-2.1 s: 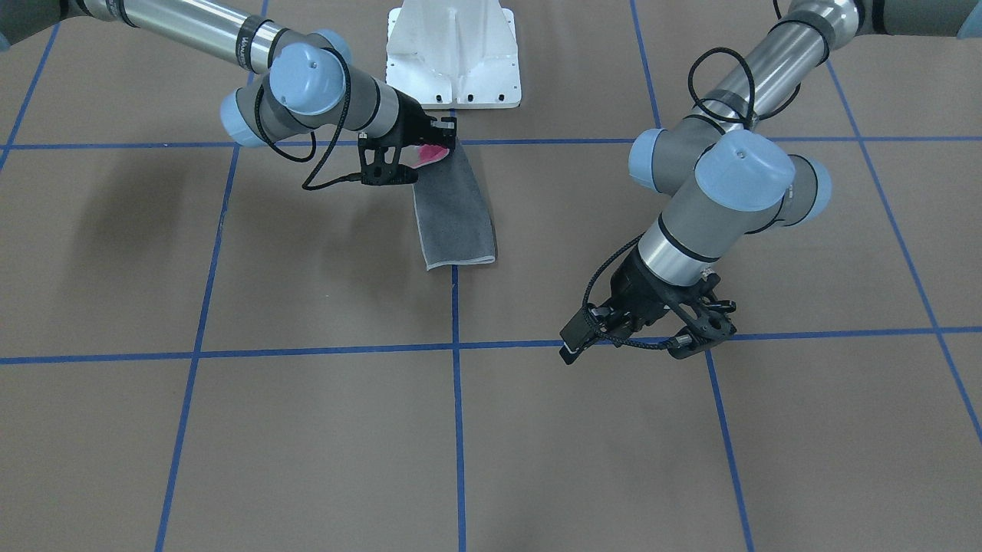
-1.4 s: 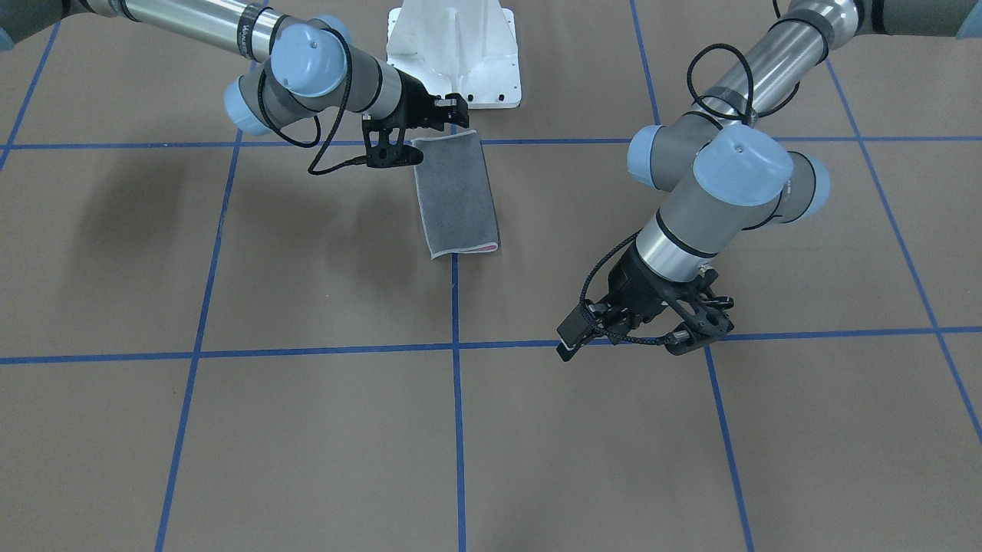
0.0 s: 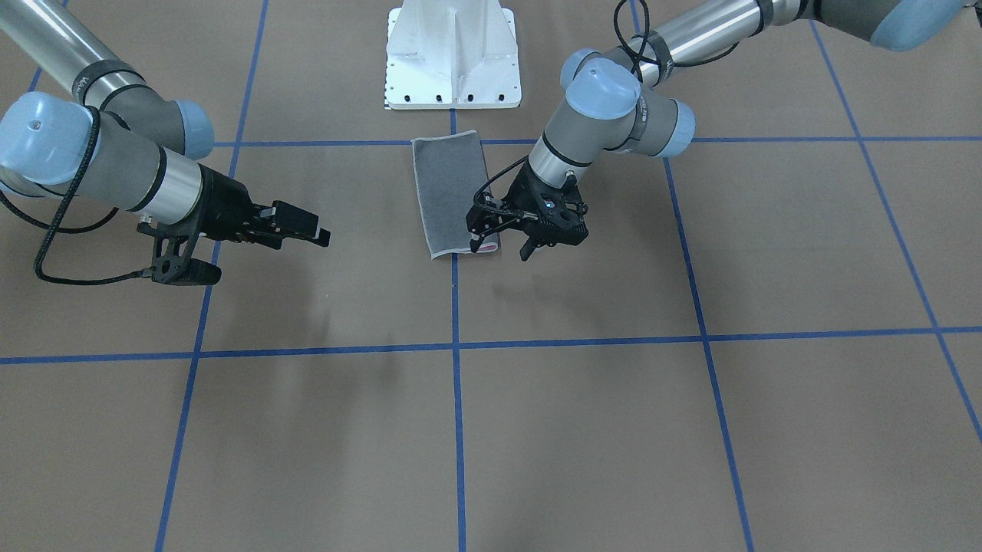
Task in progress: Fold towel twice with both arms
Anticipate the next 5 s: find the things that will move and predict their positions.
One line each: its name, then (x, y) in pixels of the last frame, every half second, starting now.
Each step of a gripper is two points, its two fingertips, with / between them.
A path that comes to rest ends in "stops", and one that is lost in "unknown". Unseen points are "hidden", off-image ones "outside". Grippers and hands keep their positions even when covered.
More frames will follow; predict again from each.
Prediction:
grey and pink towel: (456, 195) (456, 195) (456, 195) (455, 195) (454, 195) (453, 195) (440, 204) (431, 229) (436, 275) (441, 305) (447, 313)
robot's left gripper: (519, 259)/(472, 251) (512, 251)/(471, 242) (506, 248)/(472, 240) (502, 245)/(473, 239) (491, 242)/(478, 240) (478, 239)/(477, 239) (456, 239)/(455, 239) (439, 268)/(438, 268) (445, 321)/(444, 321) (464, 354)/(463, 354) (473, 356)/(437, 356)
robot's right gripper: (330, 241)/(285, 244) (320, 255)/(276, 259) (320, 257)/(276, 261) (321, 258)/(276, 261) (319, 258)/(275, 261) (318, 259)/(274, 262) (316, 260)/(272, 263) stops

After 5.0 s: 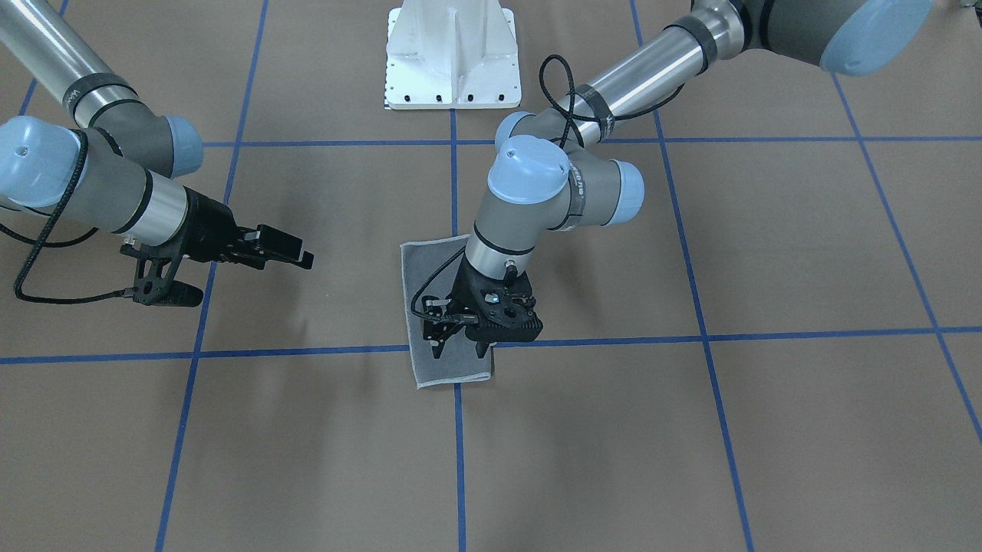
robot's left gripper: (472, 356)/(440, 356) (466, 328)/(409, 329) (484, 283)/(440, 299) (477, 249)/(441, 266) (476, 240)/(440, 256) (476, 237)/(441, 252) (472, 236)/(442, 249) (469, 238)/(444, 249) (466, 240)/(445, 249) (456, 245)/(453, 246) (455, 241)/(454, 241)

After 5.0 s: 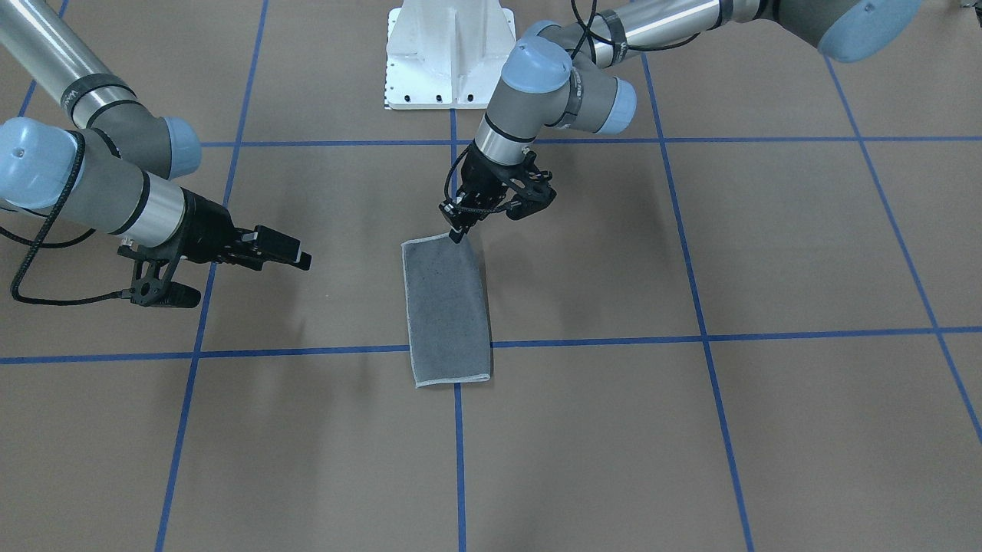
grey and pink towel: (447, 310) (450, 308) (453, 306) (455, 315) (456, 327) (457, 339) (456, 343) stops
robot's left gripper: (454, 241)/(453, 242) (466, 235)/(465, 235) (463, 236)/(462, 236) (472, 265)/(471, 266) (466, 286)/(465, 287) (466, 302)/(466, 302) (445, 321)/(445, 321) (461, 347)/(460, 348) (458, 357)/(458, 358) (457, 365)/(457, 365) (467, 357)/(449, 378)

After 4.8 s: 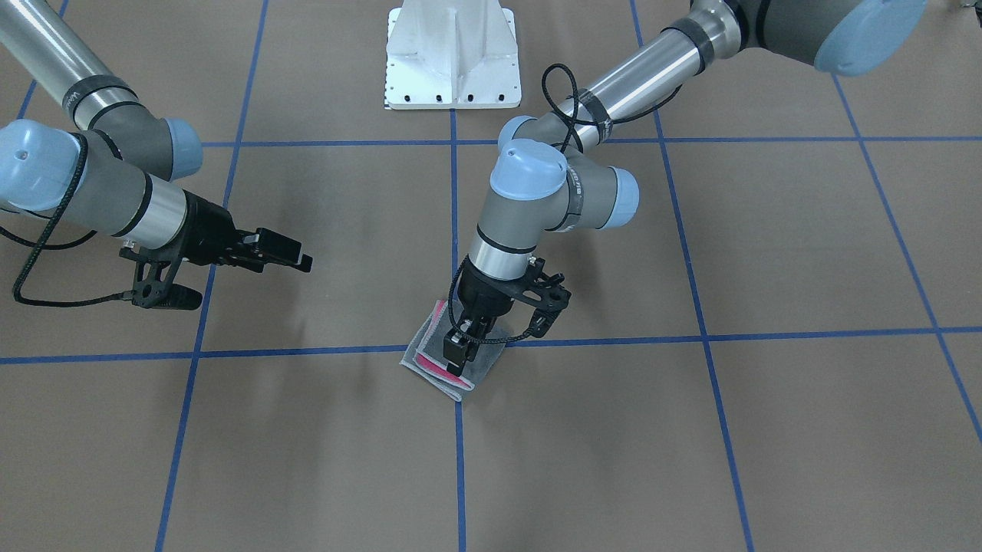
robot's left gripper: (463, 363)/(454, 373) (470, 353)/(441, 387) (499, 367)/(471, 408) (607, 370)/(582, 412) (679, 368)/(654, 405) (697, 371)/(673, 409) stops
robot's right gripper: (310, 267)/(266, 269) (314, 266)/(269, 268) (324, 264)/(280, 267) (361, 261)/(314, 268) (435, 252)/(389, 263) (483, 282)/(477, 283) (497, 310)/(497, 310) (503, 328)/(503, 328) (492, 344)/(492, 344) (487, 348)/(487, 348) (478, 367)/(478, 367)

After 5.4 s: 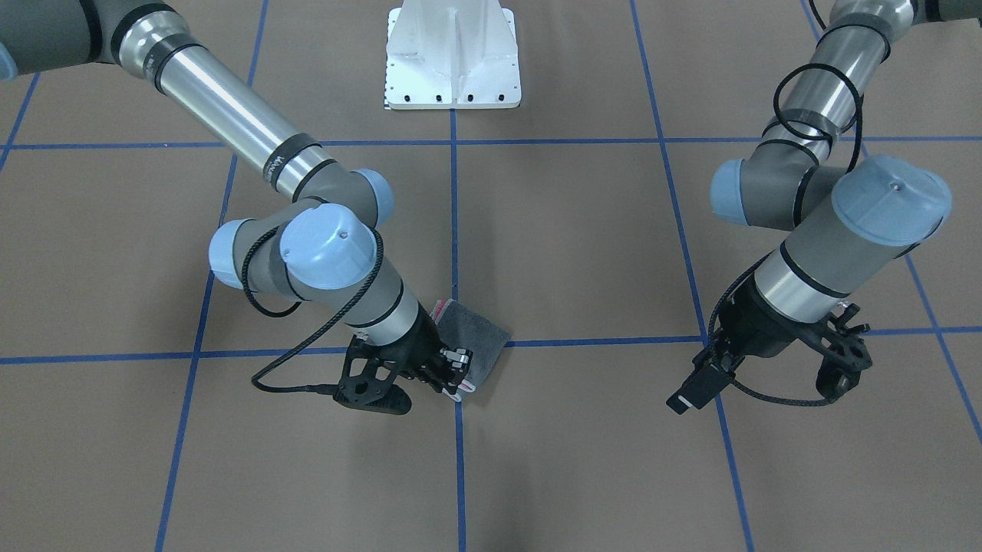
robot's left gripper: (698, 370)/(674, 407) (763, 372)/(735, 403) (926, 356)/(884, 367) (953, 350)/(907, 358) stops
robot's right gripper: (452, 389)/(449, 389) (375, 396)/(322, 391) (249, 382)/(182, 384) (293, 362)/(230, 375) (389, 359)/(334, 379) (444, 347)/(402, 364) (442, 351)/(411, 364) (434, 357)/(405, 370) (433, 357)/(410, 367) (430, 357)/(417, 362) (422, 361)/(422, 361)

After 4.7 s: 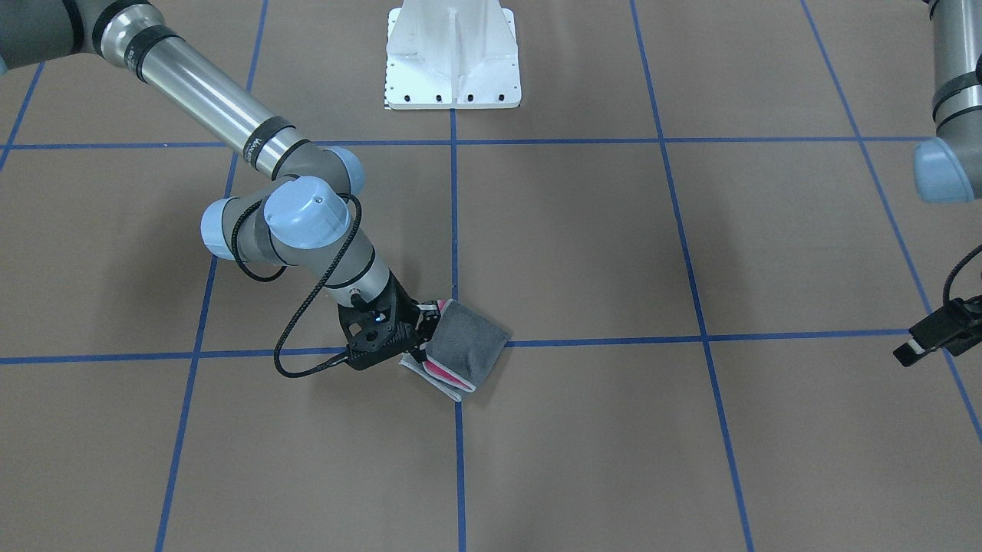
robot's right gripper: (425, 359)/(423, 360) (418, 366)/(418, 366) (402, 376)/(401, 377) (414, 371)/(393, 379) (453, 352)/(399, 373) (453, 350)/(436, 357) (466, 339)/(466, 339) (483, 347)/(483, 347) (494, 353)/(494, 353) (502, 345)/(502, 345) (509, 349)/(509, 349)

